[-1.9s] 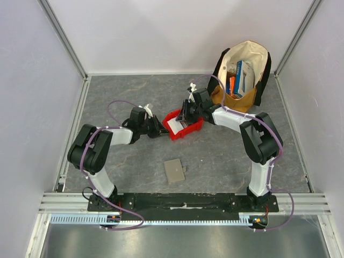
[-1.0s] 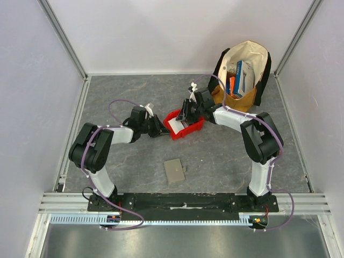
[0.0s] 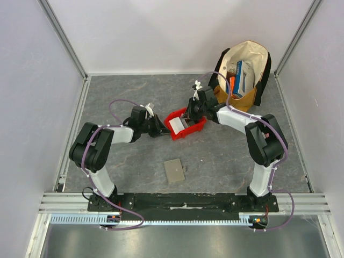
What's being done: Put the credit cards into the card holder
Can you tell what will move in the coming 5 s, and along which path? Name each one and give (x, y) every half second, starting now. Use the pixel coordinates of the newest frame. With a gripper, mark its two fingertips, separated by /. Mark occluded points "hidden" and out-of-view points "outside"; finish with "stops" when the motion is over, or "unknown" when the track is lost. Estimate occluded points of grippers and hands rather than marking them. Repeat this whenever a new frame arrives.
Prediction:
silver patterned credit card: (185, 122) (186, 120) (192, 112) (200, 138) (205, 155) (206, 158) (207, 158) (204, 156) (190, 156) (191, 157) (204, 158)
robot's left gripper: (170, 132)/(170, 132) (170, 132)/(170, 132) (167, 134)/(170, 132) (161, 133)/(166, 131) (156, 137)/(161, 135) (155, 138)/(161, 136) (155, 138)/(161, 136) (155, 139)/(161, 137) (150, 149)/(160, 147) (149, 154)/(158, 152) (149, 156)/(158, 153)
robot's right gripper: (183, 117)/(183, 117) (187, 115)/(187, 115) (192, 104)/(192, 104) (200, 125)/(200, 125) (205, 149)/(205, 149) (204, 151)/(204, 151) (205, 154)/(205, 154) (204, 154)/(204, 154) (189, 153)/(189, 153) (191, 154)/(191, 154) (204, 155)/(204, 155)

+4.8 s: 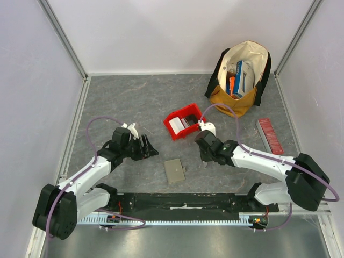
silver patterned credit card: (204, 158) (204, 158) (204, 157) (204, 157) (204, 157) (204, 157) (204, 157) (204, 158) (201, 156) (185, 158) (184, 162)
robot's left gripper: (149, 156)/(158, 153) (149, 156)/(158, 154) (149, 157)/(158, 154) (149, 157)/(158, 154) (150, 157)/(158, 155) (150, 158)/(158, 155) (150, 158)/(158, 155) (150, 158)/(158, 155) (151, 158)/(159, 156) (154, 155)/(154, 155) (157, 163)/(157, 163)
robot's right gripper: (204, 155)/(204, 155) (202, 154)/(202, 154) (202, 153)/(202, 153) (203, 156)/(203, 156) (202, 156)/(204, 156) (203, 156)/(203, 155) (202, 155)/(204, 155) (202, 154)/(203, 154) (202, 154)/(202, 154) (185, 151)/(185, 151) (182, 160)/(182, 160)

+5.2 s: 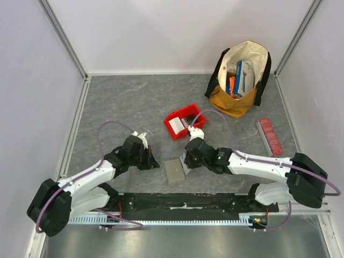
grey-green card holder: (175, 171) (175, 171) (174, 169) (174, 168) (176, 168) (174, 169) (172, 170) (172, 170) (171, 169) (170, 168) (168, 166)
silver patterned credit card: (185, 163) (186, 165) (184, 165) (181, 165) (179, 165) (175, 167) (175, 167) (174, 167) (174, 166) (176, 164) (178, 162)
robot's left gripper: (159, 166)/(159, 166) (163, 170)/(163, 170) (164, 169)/(164, 169) (165, 166)/(165, 166) (166, 164)/(168, 164) (163, 159)/(172, 158) (163, 160)/(172, 160) (169, 165)/(174, 166) (168, 165)/(169, 165) (162, 161)/(162, 161) (161, 162)/(161, 162)
robot's right gripper: (185, 161)/(185, 161) (186, 165)/(186, 165) (183, 165)/(183, 165) (180, 164)/(180, 164) (177, 164)/(177, 164) (174, 166)/(174, 166) (174, 165)/(174, 165) (174, 165)/(174, 165) (174, 165)/(174, 165) (177, 159)/(177, 159) (179, 158)/(179, 158)

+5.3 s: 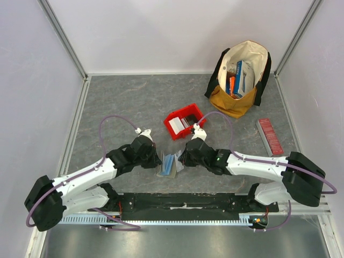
silver patterned credit card: (179, 161) (179, 161) (180, 161) (178, 161) (170, 160) (167, 160) (166, 161) (167, 162) (171, 163) (174, 165) (177, 167)
robot's left gripper: (161, 163)/(161, 163) (162, 166)/(162, 166) (155, 172)/(155, 172) (157, 167)/(157, 167) (157, 167)/(157, 167) (157, 166)/(157, 166) (157, 166)/(157, 166) (157, 166)/(157, 166) (155, 172)/(155, 172) stops
robot's right gripper: (180, 158)/(180, 158) (179, 158)/(179, 158) (181, 159)/(181, 159) (181, 157)/(181, 157) (170, 154)/(170, 154) (166, 157)/(166, 157) (164, 158)/(164, 158) (166, 160)/(166, 160) (177, 161)/(177, 161) (174, 162)/(174, 162) (178, 165)/(178, 165)

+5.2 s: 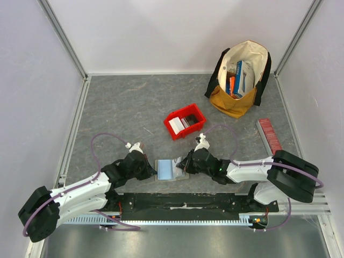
silver patterned credit card: (178, 167) (177, 168) (175, 168) (174, 168) (173, 168) (169, 168) (166, 168) (167, 165) stops
robot's left gripper: (156, 172)/(156, 172) (156, 172)/(156, 172) (156, 172)/(156, 172) (156, 172)/(156, 172) (157, 171)/(157, 171) (157, 171)/(157, 171) (156, 172)/(156, 172) (158, 168)/(158, 168) (159, 164)/(159, 164) stops
robot's right gripper: (178, 165)/(178, 165) (174, 166)/(174, 166) (172, 167)/(172, 167) (170, 167)/(171, 167) (174, 165)/(179, 165) (171, 167)/(173, 167) (167, 168)/(168, 168) (167, 159)/(175, 158) (172, 138)/(183, 137) (176, 119)/(188, 119) (172, 119)/(183, 118)

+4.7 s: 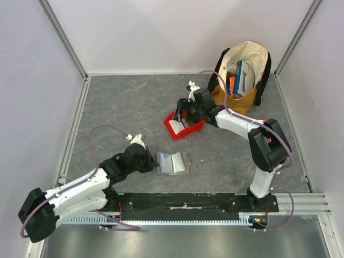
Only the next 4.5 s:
light grey credit card: (185, 124) (185, 125) (185, 125) (185, 125) (185, 125) (185, 124) (184, 124) (183, 123) (185, 121) (187, 117)
robot's right gripper: (174, 118)/(185, 117) (173, 122)/(184, 121) (171, 124)/(182, 122) (173, 123)/(181, 122) (174, 123)/(181, 122) (176, 121)/(181, 120) (178, 120)/(179, 120) (183, 118)/(183, 118) (183, 123)/(183, 123) (187, 118)/(187, 118)

